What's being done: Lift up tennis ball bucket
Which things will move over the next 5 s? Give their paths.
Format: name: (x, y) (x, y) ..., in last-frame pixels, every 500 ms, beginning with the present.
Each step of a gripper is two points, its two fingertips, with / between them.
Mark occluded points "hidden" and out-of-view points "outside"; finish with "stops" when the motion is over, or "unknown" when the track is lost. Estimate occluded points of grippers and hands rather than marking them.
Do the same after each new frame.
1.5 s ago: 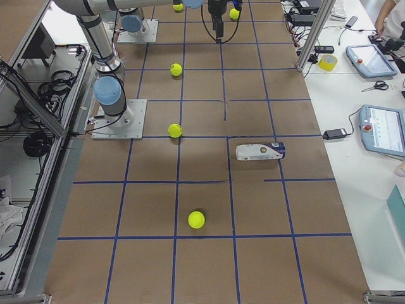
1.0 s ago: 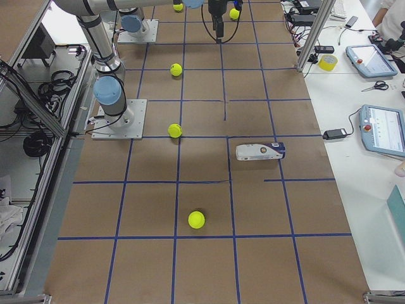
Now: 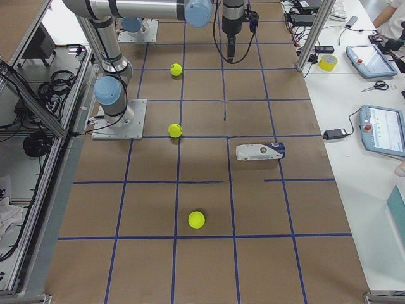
white tennis ball can: (260, 151) (260, 151) (260, 151) (260, 151) (260, 151) (261, 147) (261, 139) (262, 128) (258, 90) (252, 62) (245, 47)
robot's right gripper: (230, 48)/(230, 61) (243, 78)/(242, 92) (251, 114)/(252, 130) (256, 142)/(259, 157) (255, 146)/(258, 162) (253, 148)/(256, 163) (253, 148)/(256, 160) (255, 127)/(259, 138) (253, 89)/(260, 97) (244, 64)/(254, 69) (237, 52)/(248, 54)

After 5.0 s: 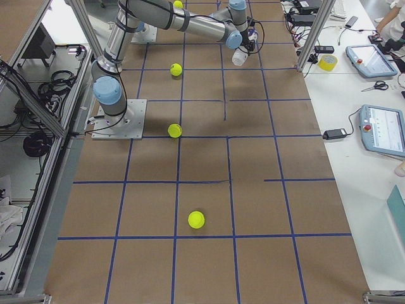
robot's left gripper: outside outside outside outside outside outside outside outside outside (228, 1)/(231, 4) (232, 8)/(235, 9)
robot's right gripper: (237, 53)/(248, 55) (234, 48)/(245, 49) (232, 51)/(243, 51) (237, 52)/(248, 50) (236, 57)/(247, 54) (234, 58)/(246, 55) (235, 50)/(249, 46) (240, 43)/(256, 40) (243, 38)/(259, 39) (237, 36)/(250, 40) (227, 33)/(236, 41)

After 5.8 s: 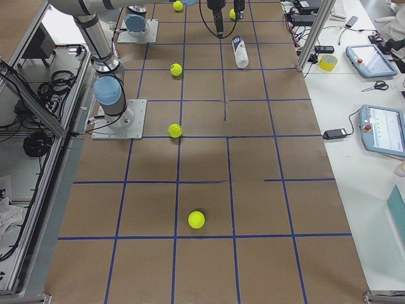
white tennis ball can: (240, 52) (240, 52) (240, 52) (240, 52) (240, 53) (241, 54) (243, 46) (244, 37) (246, 31) stops
robot's left gripper: (237, 22)/(241, 21) (238, 27)/(242, 27) (239, 30)/(243, 29) (239, 37)/(244, 35) (238, 42)/(243, 40) (239, 44)/(242, 43) (245, 37)/(246, 36) (252, 23)/(252, 23) (251, 20)/(251, 20) (252, 23)/(252, 23) (253, 24)/(253, 24)

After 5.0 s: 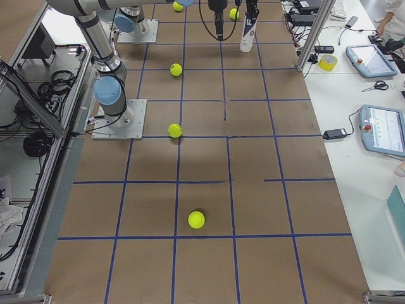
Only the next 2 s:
white tennis ball can: (249, 32) (245, 34) (243, 35) stops
robot's left gripper: (253, 24)/(253, 24) (250, 25)/(250, 25) (248, 29)/(248, 29) (245, 25)/(249, 31) (239, 5)/(244, 13)

